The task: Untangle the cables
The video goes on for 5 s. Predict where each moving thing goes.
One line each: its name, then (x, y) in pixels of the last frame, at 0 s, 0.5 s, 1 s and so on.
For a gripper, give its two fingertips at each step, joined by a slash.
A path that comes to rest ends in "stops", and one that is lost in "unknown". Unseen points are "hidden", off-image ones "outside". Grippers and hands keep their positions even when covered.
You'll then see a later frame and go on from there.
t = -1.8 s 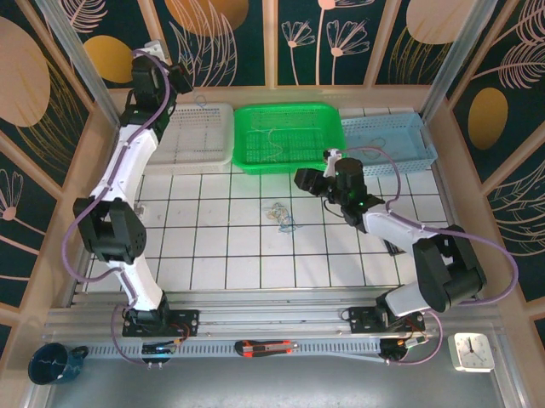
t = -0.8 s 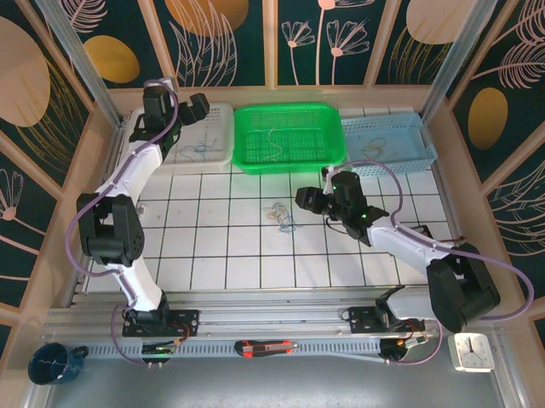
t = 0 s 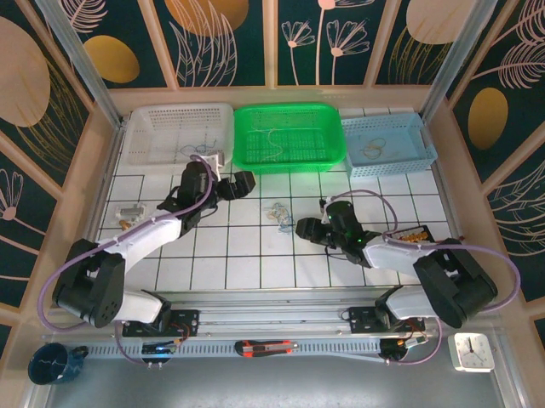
blue cable: (284, 218) (284, 218) (282, 212) (278, 204) (275, 196) (273, 192) (273, 193) (272, 194) (272, 189) (274, 168) (267, 141)
robot's left gripper: (228, 180)/(251, 176) (229, 183)/(252, 178) (231, 181)/(253, 177) (241, 181)/(262, 185) (249, 172)/(266, 181) (258, 160)/(274, 173) (274, 170)/(277, 173) (274, 164)/(274, 164) (272, 155)/(272, 155) (273, 144)/(273, 144) (259, 105)/(259, 105)
robot's right gripper: (297, 227)/(307, 230) (295, 225)/(301, 227) (295, 212)/(295, 212) (285, 174)/(285, 174) (283, 174)/(283, 174) (279, 174)/(279, 174) (278, 176)/(278, 176) (298, 182)/(309, 179) (275, 200)/(289, 195) (262, 193)/(274, 191) (273, 205)/(283, 204)

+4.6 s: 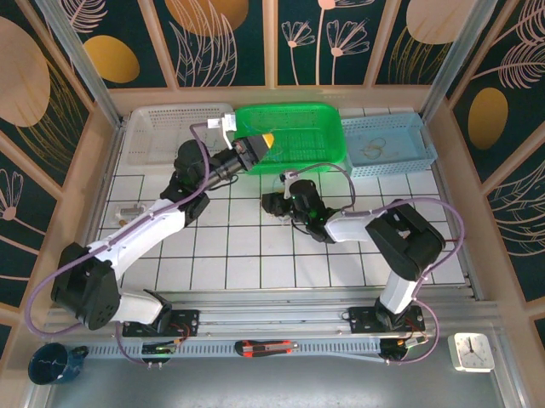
blue cable: (274, 163) (266, 136) (240, 136) (215, 136) (189, 136) (195, 132) (189, 133) stops
robot's left gripper: (271, 137)/(271, 137) (254, 97)/(254, 97) (218, 59)/(218, 59) (182, 48)/(182, 48) (177, 81)/(177, 81) (171, 97)/(196, 88) (206, 135)/(228, 129) (234, 181)/(253, 175) (236, 186)/(256, 180) stops
robot's right gripper: (265, 196)/(276, 194) (275, 208)/(284, 207) (275, 206)/(286, 206) (275, 191)/(288, 190) (315, 167)/(328, 170) (312, 177)/(324, 181) (290, 206)/(300, 206) (287, 223)/(293, 222) (279, 233)/(283, 233) (275, 227)/(282, 227) (280, 222)/(280, 222)

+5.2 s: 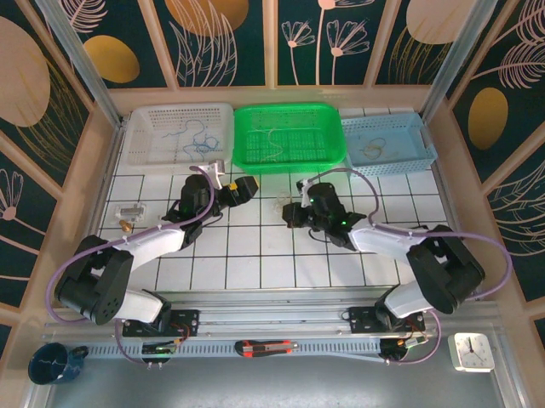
white cable: (284, 204) (281, 201) (280, 201) (278, 203) (275, 204) (272, 205) (272, 203) (274, 197) (274, 192) (274, 187) (274, 185)
white cable: (284, 208) (281, 205) (280, 205) (278, 207) (275, 210) (272, 213) (272, 213) (274, 208) (273, 204) (272, 201) (267, 203)
yellow cable: (283, 207) (280, 205) (279, 205) (277, 207) (275, 208) (273, 210) (273, 210) (276, 205) (275, 201) (273, 198) (269, 199)
robot's left gripper: (237, 186)/(256, 180) (245, 186)/(259, 182) (269, 195)/(277, 187) (271, 195)/(278, 188) (274, 190)/(278, 186) (276, 186)/(276, 186) (277, 184)/(277, 184) (277, 180)/(277, 180) (279, 162)/(279, 162) (280, 153)/(280, 153) (280, 162)/(280, 162)
robot's right gripper: (283, 211)/(283, 211) (284, 207)/(284, 207) (282, 208)/(282, 208) (280, 210)/(280, 210) (276, 214)/(276, 214) (281, 219)/(288, 218) (284, 209)/(295, 207) (271, 197)/(280, 196) (282, 205)/(286, 205) (288, 214)/(292, 215) (288, 202)/(298, 201)

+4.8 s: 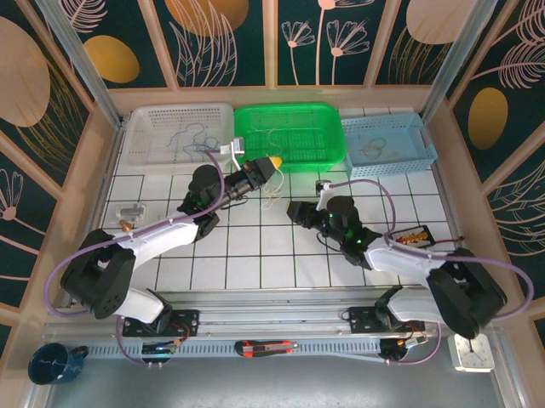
white cable: (274, 184) (273, 185) (277, 183) (283, 182) (287, 166) (284, 171) (275, 178) stops
white cable: (271, 200) (268, 201) hidden (284, 201) (283, 218) stops
yellow cable: (272, 196) (270, 198) hidden hidden hidden (292, 216) stops
robot's left gripper: (280, 160)/(280, 160) (277, 165)/(277, 165) (279, 163)/(279, 163) (283, 163)/(283, 163) (285, 147)/(285, 147) (282, 150)/(282, 150) (276, 163)/(276, 163) (271, 165)/(271, 165) (273, 173)/(273, 173) (274, 169)/(274, 169) (275, 167)/(275, 167)
robot's right gripper: (289, 204)/(298, 204) (278, 198)/(289, 196) (265, 184)/(275, 183) (277, 188)/(278, 188) (287, 209)/(290, 210) (288, 210)/(291, 211) (295, 194)/(304, 195) (292, 190)/(302, 190) (299, 183)/(308, 185) (283, 190)/(290, 192) (270, 195)/(275, 197)

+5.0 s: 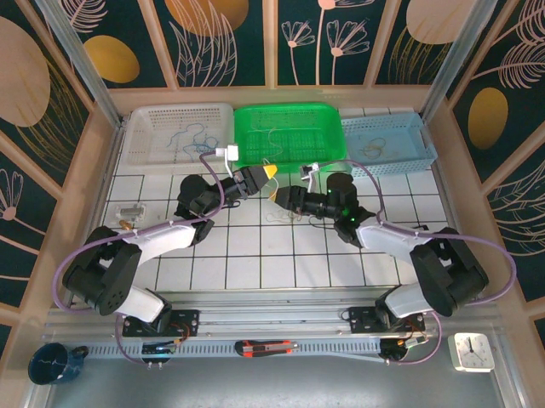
white cable: (272, 178) (273, 177) (274, 175) (276, 153) (279, 130) (279, 144) (278, 149) stops
robot's left gripper: (275, 167)/(275, 167) (265, 171)/(265, 171) (243, 175)/(244, 173) (242, 178)/(245, 175) (234, 187)/(244, 181) (233, 190)/(246, 184) (242, 182)/(257, 178) (262, 196)/(278, 198) (269, 206)/(281, 209) (277, 208)/(277, 208) (279, 202)/(279, 202)
robot's right gripper: (270, 195)/(275, 198) (275, 189)/(275, 189) (293, 170)/(293, 170) (291, 148)/(291, 148) (302, 88)/(302, 88) (291, 117)/(300, 119) (300, 133)/(310, 134) (299, 200)/(309, 201) (305, 204)/(315, 206) (303, 206)/(313, 207) (293, 205)/(304, 207)

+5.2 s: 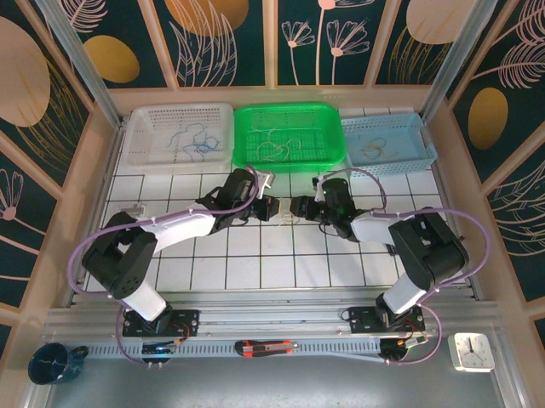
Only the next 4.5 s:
white cable: (285, 212) (291, 203) (291, 192) (290, 190) (290, 190) (289, 190) (289, 190) (288, 184) (283, 156) (287, 163)
robot's left gripper: (279, 205)/(279, 205) (281, 186)/(281, 186) (279, 180)/(279, 180) (275, 182)/(275, 182) (275, 181)/(275, 181) (275, 180)/(275, 180) (275, 180)/(275, 180) (276, 184)/(276, 184) (264, 194)/(277, 198) (263, 194)/(277, 203)
robot's right gripper: (291, 205)/(302, 206) (294, 213)/(296, 214) (297, 216)/(300, 216) (309, 190)/(316, 191) (300, 176)/(311, 179) (285, 168)/(295, 170) (284, 169)/(295, 171) (289, 163)/(289, 163) (292, 134)/(292, 134) (291, 135)/(291, 135)

